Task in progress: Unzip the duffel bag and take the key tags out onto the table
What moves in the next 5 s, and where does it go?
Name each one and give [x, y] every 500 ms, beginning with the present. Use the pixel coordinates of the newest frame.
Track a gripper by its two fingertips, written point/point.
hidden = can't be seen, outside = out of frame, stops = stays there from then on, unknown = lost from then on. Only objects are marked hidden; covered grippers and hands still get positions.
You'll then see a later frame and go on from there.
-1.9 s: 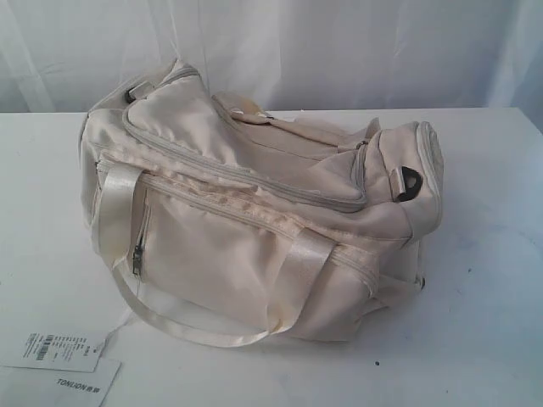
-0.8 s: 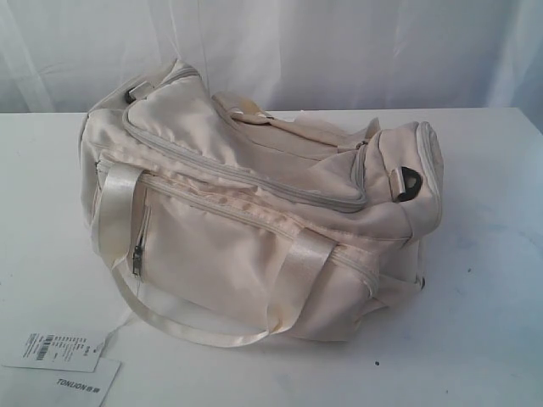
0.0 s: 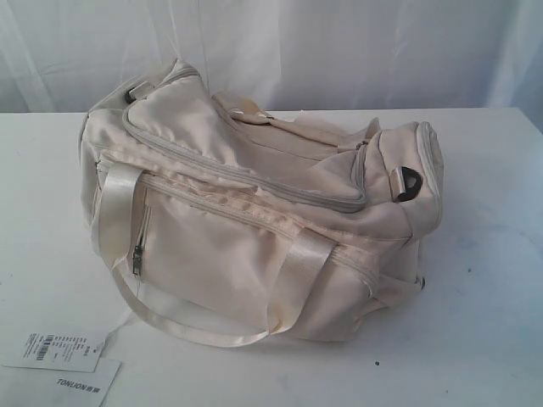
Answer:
beige duffel bag: [256, 208] [256, 208] [256, 208] [256, 208] [256, 208] [256, 208] [256, 208] [257, 213] [259, 227] stops
robot's left gripper: outside outside outside outside outside outside [194, 130]/[196, 131] [233, 167]/[235, 168] [284, 153]/[287, 153] [318, 171]/[321, 170] [318, 172]/[321, 171]
robot's right gripper: outside outside outside outside outside outside [422, 100]/[440, 100] [393, 171]/[402, 171] [406, 222]/[412, 222] [396, 154]/[432, 153] [345, 163]/[375, 172]

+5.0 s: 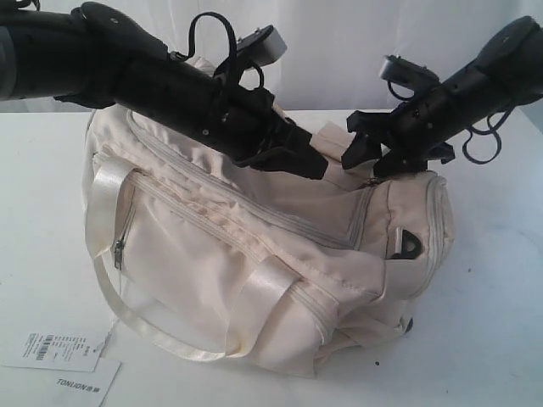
robot's left gripper: [318, 172]/[321, 171] [317, 176]/[319, 176] [343, 143]/[364, 153] [334, 158]/[369, 180] [329, 150]/[361, 173] [357, 178]/[359, 179] [357, 198]/[359, 199] [328, 154]/[351, 191] [326, 157]/[347, 200] [341, 155]/[359, 200] [352, 177]/[364, 207]
robot's right gripper: [345, 163]/[375, 172] [358, 149]/[358, 149] [358, 105]/[358, 105] stops

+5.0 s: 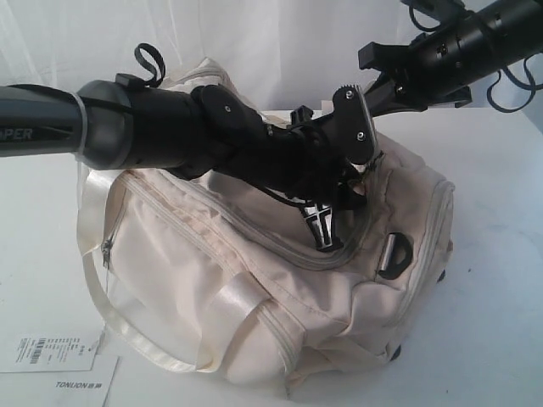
robot's left gripper: [352, 177]/[364, 207] [359, 172]/[371, 202] [345, 179]/[362, 205] [336, 198]/[355, 221] [331, 215]/[349, 237] [320, 250]/[339, 273] [296, 250]/[312, 276] [254, 271]/[255, 274] [310, 268]/[314, 272] [286, 268]/[314, 286] [286, 268]/[314, 287]
robot's right gripper: [359, 109]/[360, 109] [359, 109]/[360, 109] [358, 113]/[358, 113] [359, 113]/[359, 114] [371, 119]/[372, 119] [386, 116]/[387, 116] [421, 117]/[421, 117] [413, 116]/[427, 119] [412, 78]/[465, 91] [382, 197]/[433, 210] [375, 207]/[403, 218]

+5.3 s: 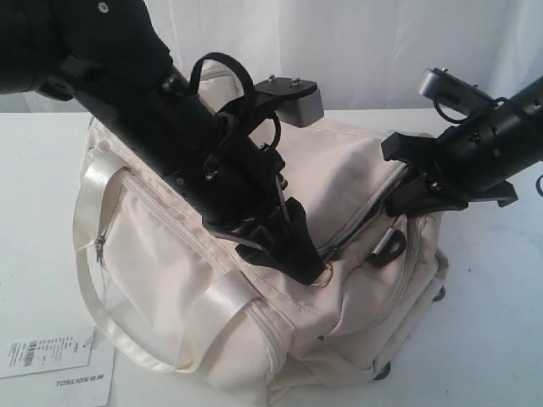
robot's left gripper: [290, 253]/[318, 271] [289, 252]/[329, 285] [295, 253]/[336, 284] [304, 269]/[311, 276] [296, 253]/[303, 259] [298, 238]/[305, 245] [301, 238]/[310, 246] [292, 239]/[328, 265] [312, 252]/[323, 258] [316, 252]/[322, 256] [304, 245]/[309, 250]
robot's right gripper: [390, 208]/[393, 209] [398, 187]/[401, 188] [398, 188]/[401, 189] [398, 189]/[401, 190] [395, 190]/[398, 191] [395, 187]/[398, 188] [397, 187]/[400, 188] [397, 188]/[400, 188] [397, 187]/[400, 188] [398, 189]/[401, 190] [395, 194]/[398, 195]

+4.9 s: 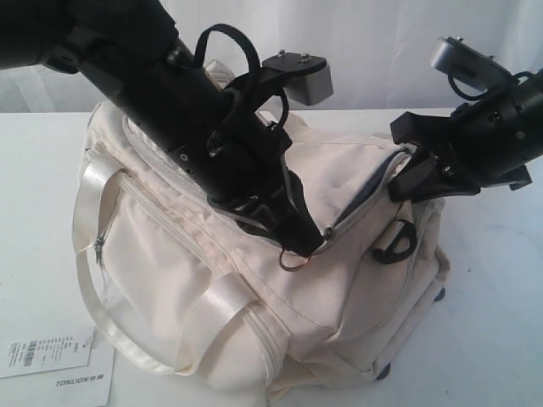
robot's left gripper: [306, 243]/[311, 247] [307, 234]/[312, 238] [312, 225]/[317, 230] [322, 230]/[327, 236] [323, 233]/[327, 238] [314, 247]/[318, 253] [277, 263]/[280, 269] [227, 251]/[231, 257] [192, 233]/[195, 240] [186, 237]/[189, 244] [187, 238]/[190, 245]
robot's right gripper: [396, 193]/[399, 194] [388, 185]/[394, 187] [362, 161]/[407, 181] [351, 118]/[394, 149] [346, 172]/[393, 201] [348, 203]/[351, 205] [358, 209]/[361, 210] [385, 211]/[388, 212] [385, 194]/[388, 195] [393, 140]/[433, 146] [344, 211]/[355, 166]

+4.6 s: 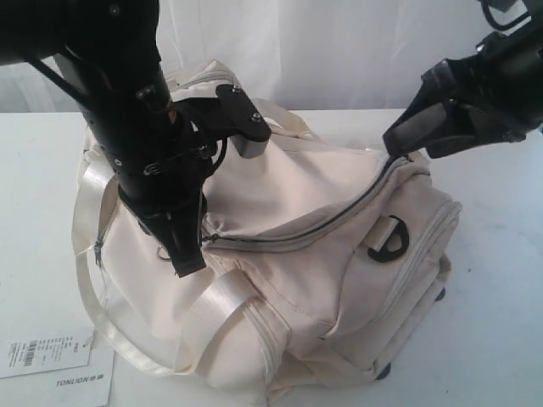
beige duffel bag: [260, 237] [260, 238] [260, 238] [260, 238] [261, 238] [265, 234] [272, 226] [275, 220] [275, 219] [280, 217] [288, 215]
robot's left gripper: [186, 237]/[189, 244] [187, 238]/[190, 245] [187, 239]/[191, 245] [188, 239]/[191, 245] [173, 215]/[177, 221] [113, 175]/[118, 181] [107, 155]/[112, 159] [110, 181]/[115, 186] [115, 183]/[119, 187] [119, 185]/[123, 189] [131, 191]/[136, 195]
robot's right gripper: [386, 146]/[425, 149] [340, 225]/[348, 176] [316, 260]/[324, 193] [327, 264]/[327, 258] [361, 256]/[361, 253] [369, 253]/[369, 250] [417, 200]/[418, 197] [409, 203]/[455, 147] [315, 295]/[340, 221] [368, 293]/[369, 287] [459, 246]/[460, 245]

